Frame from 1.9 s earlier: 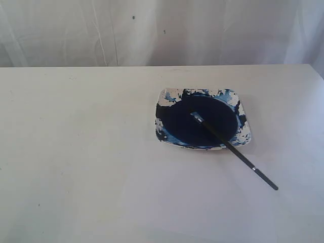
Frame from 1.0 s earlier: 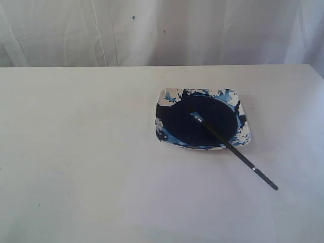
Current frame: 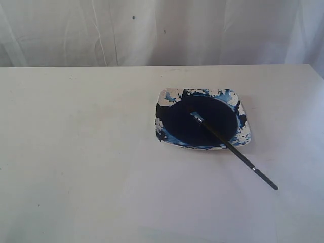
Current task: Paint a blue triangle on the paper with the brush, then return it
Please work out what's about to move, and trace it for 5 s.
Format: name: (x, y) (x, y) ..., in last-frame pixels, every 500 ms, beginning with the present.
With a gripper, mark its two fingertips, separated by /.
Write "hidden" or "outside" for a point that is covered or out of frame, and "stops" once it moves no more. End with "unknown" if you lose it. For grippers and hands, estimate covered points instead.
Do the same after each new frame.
robot's left gripper: outside outside outside outside outside outside outside outside outside outside (32, 71)/(33, 70)

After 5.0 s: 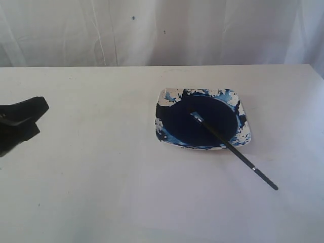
robot's left gripper: (29, 70)/(30, 69) (82, 84)/(83, 83) (133, 87)/(134, 87) (178, 105)/(179, 105) (169, 124)/(169, 123) (171, 129)/(172, 129) (168, 135)/(168, 135) (168, 134)/(168, 135) (172, 138)/(172, 138) stops

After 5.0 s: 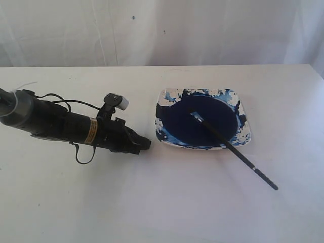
robot's right gripper: outside outside outside outside outside (268, 117)/(268, 117) (232, 141)/(232, 141) (209, 141)/(239, 150) (233, 156)/(273, 147) (234, 167)/(273, 158) (235, 169)/(271, 161)

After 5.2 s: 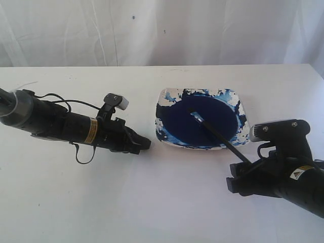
robot's right gripper: (235, 169)/(271, 161) (236, 174)/(269, 167) (238, 174)/(270, 168) (241, 185)/(269, 179) (249, 175)/(265, 172) (254, 165)/(266, 164) (261, 153)/(265, 153) (255, 146)/(263, 147) (233, 182)/(261, 186) (234, 186)/(261, 197) (240, 178)/(267, 190)

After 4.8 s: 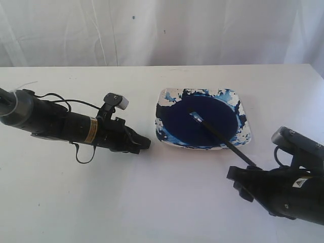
black paintbrush: (234, 149) (236, 144) (237, 142) (238, 141) (239, 137) (241, 134) (242, 134) (243, 130) (244, 121) (245, 112) (250, 101)
robot's right gripper: (237, 182)/(264, 194) (246, 162)/(271, 174) (242, 161)/(266, 175) (248, 155)/(270, 172) (253, 129)/(270, 149) (259, 135)/(271, 157) (264, 133)/(273, 152) (268, 133)/(273, 146) (276, 116)/(283, 125) (275, 102)/(283, 110) (274, 80)/(282, 83)

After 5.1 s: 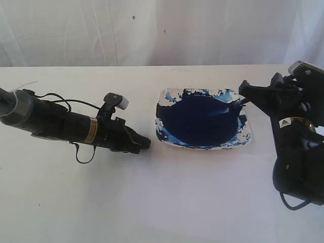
black paintbrush: (252, 98) (263, 77) (264, 75) (265, 73) (272, 79) (279, 86) (283, 91) (287, 95) (287, 91) (283, 91) (278, 99)
robot's right gripper: (276, 76)/(282, 78) (279, 57)/(286, 59) (281, 51)/(287, 53) (273, 53)/(280, 54) (279, 59)/(286, 59) (283, 69)/(291, 70) (291, 78)/(298, 79) (298, 75)/(306, 76) (299, 66)/(306, 68) (285, 76)/(293, 77) (286, 82)/(294, 82)

